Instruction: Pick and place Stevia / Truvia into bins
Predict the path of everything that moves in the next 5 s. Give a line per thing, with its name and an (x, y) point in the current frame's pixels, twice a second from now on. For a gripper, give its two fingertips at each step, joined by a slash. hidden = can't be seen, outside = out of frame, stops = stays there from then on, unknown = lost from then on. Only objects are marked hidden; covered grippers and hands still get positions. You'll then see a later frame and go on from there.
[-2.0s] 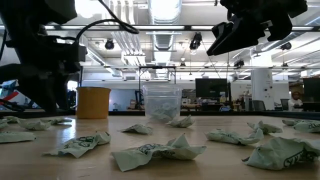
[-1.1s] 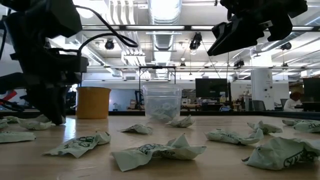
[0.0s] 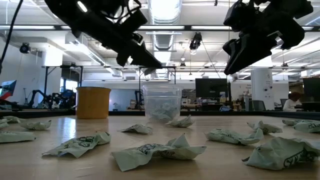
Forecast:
pale green sweetener packet: (151, 69) (158, 90) (163, 107) stops
pale green sweetener packet: (296, 123) (296, 123) (296, 123) (296, 123) (297, 122) (287, 117) (241, 90) (196, 66) (176, 73) (166, 97) (164, 110)
robot's left gripper: (158, 65)/(158, 66) (164, 77)/(164, 77) (163, 72)/(163, 75) (156, 52)/(154, 53) (153, 52)/(150, 53) (150, 53)/(147, 55) (124, 60)/(118, 58) (110, 74)/(106, 71) (106, 80)/(102, 77) (105, 81)/(101, 77) (75, 83)/(63, 79)
robot's right gripper: (229, 73)/(226, 74) (242, 88)/(240, 89) (268, 101)/(267, 102) (292, 114)/(292, 115) (294, 126)/(294, 126) (289, 123)/(289, 123) (231, 90)/(231, 90) (190, 59)/(190, 59) (170, 71)/(170, 71) (167, 80)/(167, 79) (186, 62)/(183, 60)

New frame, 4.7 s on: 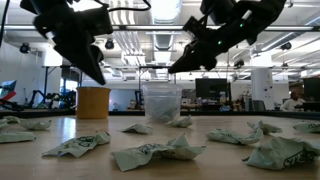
pale green sweetener packet: (35, 125) (35, 125) (35, 125) (37, 125) (42, 119) (92, 89) (136, 73) (157, 86) (161, 107) stops
robot's left gripper: (101, 83)/(97, 79) (63, 92)/(46, 92) (46, 118)/(30, 126) (47, 121)/(33, 127) (44, 122)/(40, 123) (103, 75)/(103, 75) (148, 66)/(148, 67) (158, 76)/(158, 76) (162, 70)/(161, 74) (157, 55)/(154, 58) (153, 48)/(148, 50)
robot's right gripper: (170, 72)/(170, 70) (197, 51)/(193, 50) (205, 41)/(199, 41) (205, 41)/(200, 42) (209, 47)/(204, 48) (234, 74)/(231, 75) (255, 81)/(252, 83) (255, 81)/(253, 82) (251, 79)/(247, 81) (285, 119)/(280, 120) (297, 113)/(294, 114)

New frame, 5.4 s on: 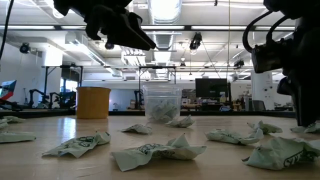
pale green sweetener packet: (307, 128) (306, 129) (309, 129) (262, 97) (216, 66) (185, 64) (169, 74) (166, 91) (165, 105) stops
robot's left gripper: (153, 47)/(148, 49) (151, 49)/(147, 51) (152, 48)/(147, 50) (151, 49)/(147, 51) (130, 52)/(126, 52) (110, 60)/(103, 58) (107, 60)/(102, 56) (107, 60)/(101, 57) (58, 79)/(48, 75) (13, 91)/(6, 94) (11, 103)/(1, 108)
robot's right gripper: (307, 127)/(305, 127) (299, 124)/(292, 125) (317, 144)/(306, 142) (304, 132)/(304, 132) (209, 63)/(209, 62) (166, 54)/(166, 54) (164, 66)/(164, 66) (164, 68)/(164, 68) (188, 75)/(184, 73) (193, 75)/(188, 74) (193, 75)/(188, 74)

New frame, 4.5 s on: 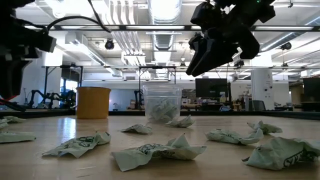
pale green sweetener packet: (14, 120) (14, 120) (14, 120) (16, 119) (21, 117) (60, 94) (119, 72) (159, 78) (165, 91) (166, 94) (166, 94)
robot's left gripper: (13, 91)/(6, 94) (11, 103)/(1, 108) (10, 115)/outside (23, 112)/(16, 118) (19, 115)/(18, 115) (60, 89)/(60, 89) (125, 59)/(125, 59) (156, 75)/(156, 75) (160, 79)/(160, 81) (140, 56)/(137, 57) (113, 39)/(104, 37)
robot's right gripper: (193, 75)/(188, 74) (193, 75)/(188, 74) (192, 75)/(189, 74) (192, 75)/(189, 74) (193, 75)/(189, 75) (194, 76)/(191, 76) (227, 85)/(225, 85) (236, 82)/(234, 83) (240, 86)/(239, 87) (225, 90)/(221, 91) (199, 114)/(195, 113)

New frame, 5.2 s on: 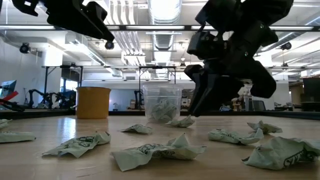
pale green sweetener packet: (181, 122) (181, 122) (181, 122) (181, 122) (179, 122) (176, 113) (171, 91) (167, 81) (163, 87) (160, 93) (158, 97)
robot's left gripper: (112, 39)/(103, 37) (112, 39)/(104, 37) (112, 39)/(104, 37) (112, 39)/(104, 37) (112, 39)/(103, 38) (111, 43)/(102, 42) (111, 43)/(102, 42) (112, 43)/(103, 42) (114, 42)/(106, 41) (114, 42)/(106, 41) (94, 78)/(82, 77)
robot's right gripper: (194, 114)/(191, 113) (194, 121)/(191, 119) (192, 119)/(185, 116) (190, 117)/(183, 114) (187, 124)/(181, 121) (186, 123)/(185, 122) (180, 97)/(180, 97) (175, 80)/(175, 80) (169, 77)/(169, 77) (171, 71)/(170, 68) (228, 52)/(223, 52)

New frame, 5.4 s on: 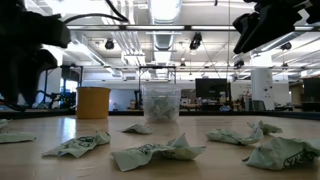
pale green sweetener packet: hidden hidden hidden hidden (62, 80) (127, 61) (158, 71) (162, 92) (162, 102) stops
pale green sweetener packet: (2, 123) (1, 123) (1, 121) (6, 123) (28, 128) (33, 129) stops
robot's left gripper: (30, 100)/(15, 100) outside outside outside (40, 96)/(38, 97) (129, 61)/(128, 62) (158, 73)/(158, 74) (158, 78)/(158, 80) (152, 65)/(151, 68) (135, 47)/(129, 49) (129, 46)/(122, 48)
robot's right gripper: (242, 52)/(236, 53) (240, 50)/(235, 51) (239, 50)/(234, 51) (238, 50)/(235, 51) (238, 50)/(235, 51) (238, 50)/(235, 51) (239, 52)/(235, 52) (239, 53)/(236, 53) (254, 57)/(247, 60) (259, 88)/(248, 91) (261, 120)/(245, 122)

